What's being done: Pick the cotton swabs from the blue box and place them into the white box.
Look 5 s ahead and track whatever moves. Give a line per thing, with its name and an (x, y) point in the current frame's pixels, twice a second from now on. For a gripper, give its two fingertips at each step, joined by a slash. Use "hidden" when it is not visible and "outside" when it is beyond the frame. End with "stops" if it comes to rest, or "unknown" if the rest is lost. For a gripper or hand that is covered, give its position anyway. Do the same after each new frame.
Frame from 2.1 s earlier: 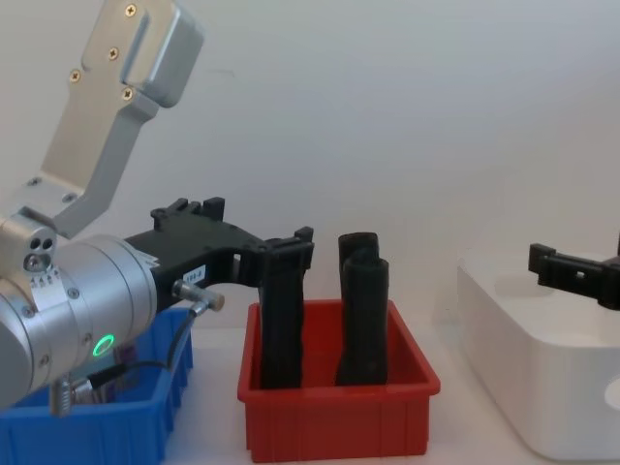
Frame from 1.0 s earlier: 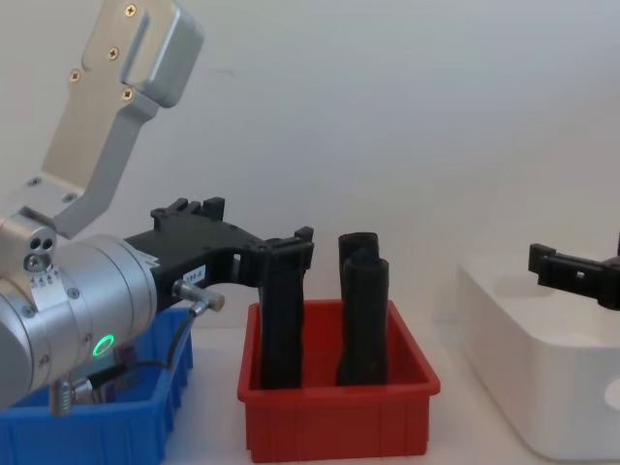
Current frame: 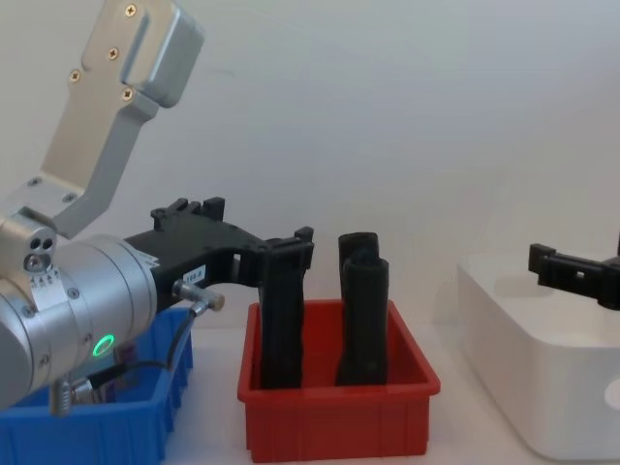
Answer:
clear jar of sticks with teal lid: (88, 382) (88, 382) (88, 382) (88, 382) (88, 382) (88, 382) (88, 382) (88, 382) (89, 381) (98, 348) (130, 286)
left gripper: (306, 238)/(216, 208) (306, 238)/(216, 208) (284, 240)/(196, 213) (227, 252)/(141, 232) (182, 278)/(101, 266) (155, 303)/(76, 297) (136, 326)/(59, 322) (124, 345)/(54, 342) (117, 349)/(66, 347) (125, 312)/(84, 311) (158, 250)/(117, 246)

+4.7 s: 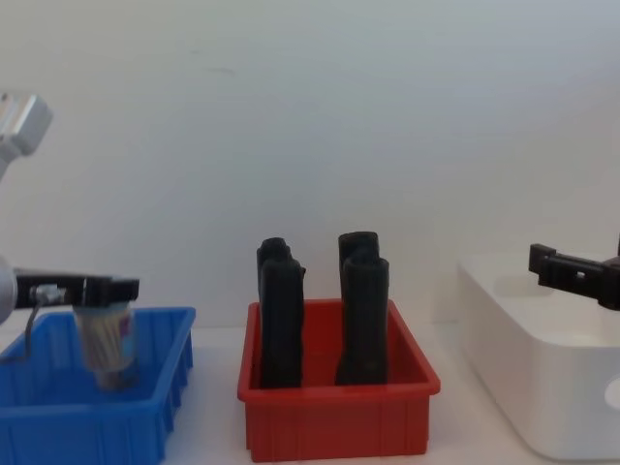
clear jar of sticks with teal lid: (104, 327) (147, 259) (213, 232) (270, 217) (313, 210) (321, 208) (328, 206) stops
left gripper: (132, 289)/(91, 287) (176, 224)/(135, 219) (242, 193)/(199, 190) (300, 172)/(255, 170) (345, 159)/(297, 158) (353, 157)/(305, 155) (361, 155)/(312, 153) stops
right gripper: (537, 257)/(618, 243) (537, 257)/(618, 243) (537, 257)/(618, 243) (528, 257)/(612, 243) (497, 259)/(585, 242) (407, 266)/(492, 242) (317, 274)/(398, 241) (285, 275)/(366, 241) (266, 276)/(349, 242) (248, 276)/(332, 242) (272, 260)/(355, 229)

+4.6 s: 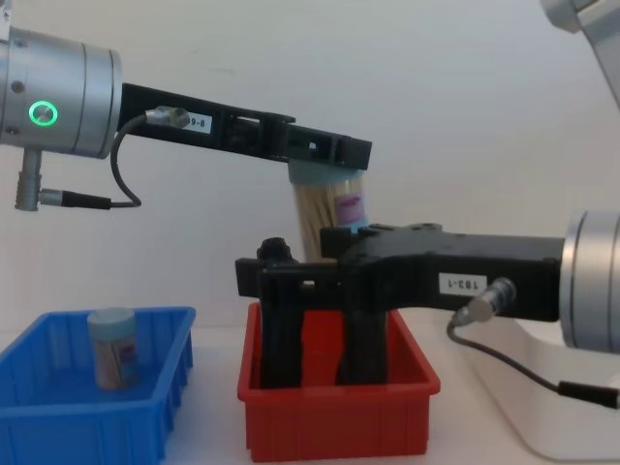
clear jar of sticks with teal lid: (329, 205) (329, 205) (329, 205) (329, 205) (329, 205) (329, 205) (326, 206) (315, 206) (316, 206) (362, 203) (460, 198)
left gripper: (362, 155)/(314, 153) (362, 155)/(314, 153) (362, 155)/(314, 153) (362, 155)/(314, 153) (362, 155)/(314, 153) (362, 155)/(314, 153) (362, 155)/(313, 153) (365, 155)/(300, 152) (370, 156)/(281, 151) stops
right gripper: (244, 276)/(328, 242) (279, 256)/(362, 225) (314, 236)/(395, 209) (332, 225)/(411, 199) (321, 234)/(396, 207) (304, 243)/(376, 217) (294, 238)/(356, 216) (284, 235)/(333, 215) (286, 234)/(334, 214) (332, 230)/(382, 213) (427, 224)/(482, 211)

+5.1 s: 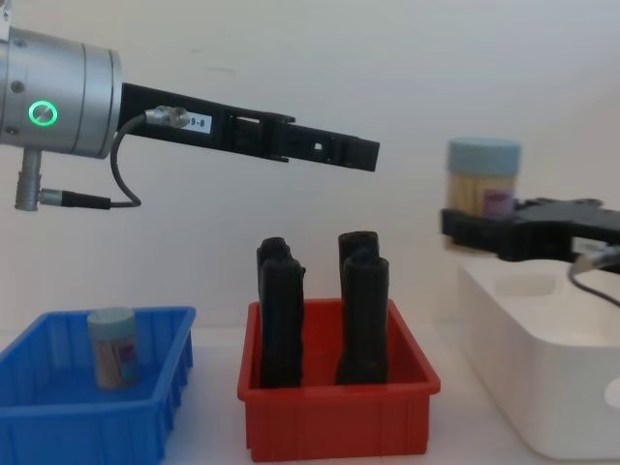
clear jar of sticks with teal lid: (481, 197) hidden hidden hidden hidden (616, 395) stops
left gripper: (371, 156)/(278, 150) (371, 156)/(278, 150) (371, 156)/(278, 150) (371, 156)/(278, 150) (371, 156)/(278, 150) (371, 156)/(278, 150) (371, 156)/(278, 150) (371, 156)/(278, 150) (371, 159)/(279, 153) (361, 192)/(279, 172) (346, 217)/(271, 189)
right gripper: (449, 223)/(504, 210) outside outside outside outside (590, 296)/(618, 292) (592, 286)/(618, 279) (597, 262)/(618, 254) (598, 253)/(618, 244) (574, 260)/(618, 249) (548, 261)/(618, 248)

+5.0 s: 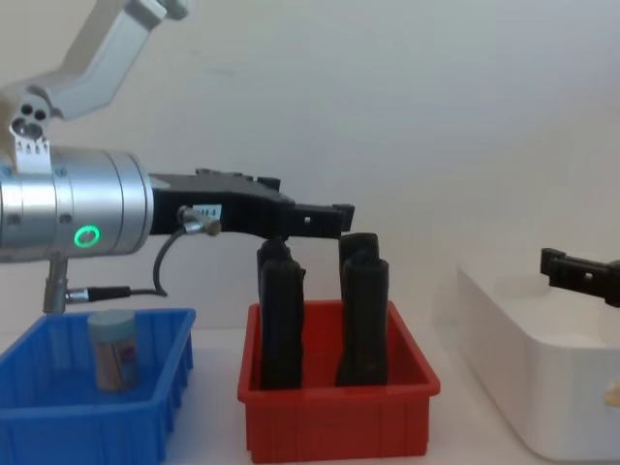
left gripper: (346, 217)/(271, 189) (328, 227)/(247, 198) (311, 237)/(223, 207) (309, 238)/(219, 208) stops
right gripper: (548, 261)/(618, 248) (542, 259)/(618, 246) (537, 257)/(618, 243) (537, 257)/(618, 243) (537, 257)/(618, 243) (537, 257)/(618, 243) (529, 268)/(612, 253) (496, 288)/(577, 269) (444, 297)/(514, 272) (401, 305)/(463, 277) (360, 317)/(418, 287)

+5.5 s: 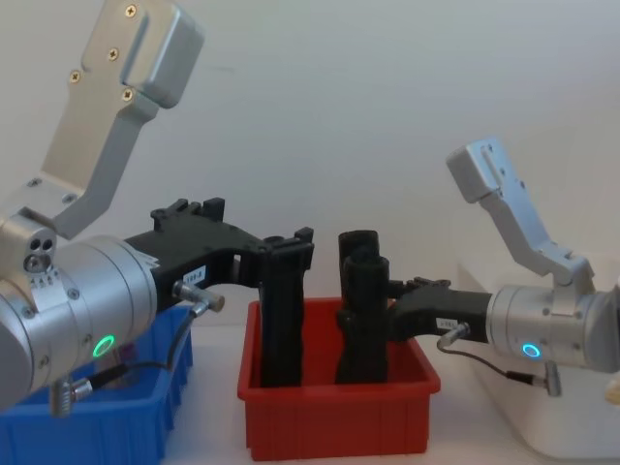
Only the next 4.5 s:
black roll of bags: (363, 331) (364, 330) (364, 322) (380, 267) (428, 219) (481, 201) (541, 230) (584, 316) (592, 359) (576, 360)
right gripper: (342, 319)/(392, 289) (342, 310)/(379, 292) (348, 298)/(377, 282) (360, 243)/(396, 229) (412, 188)/(450, 178) (466, 164)/(504, 156) (521, 186)/(559, 178) (554, 205)/(607, 197) (550, 213)/(618, 209) (551, 215)/(618, 210)

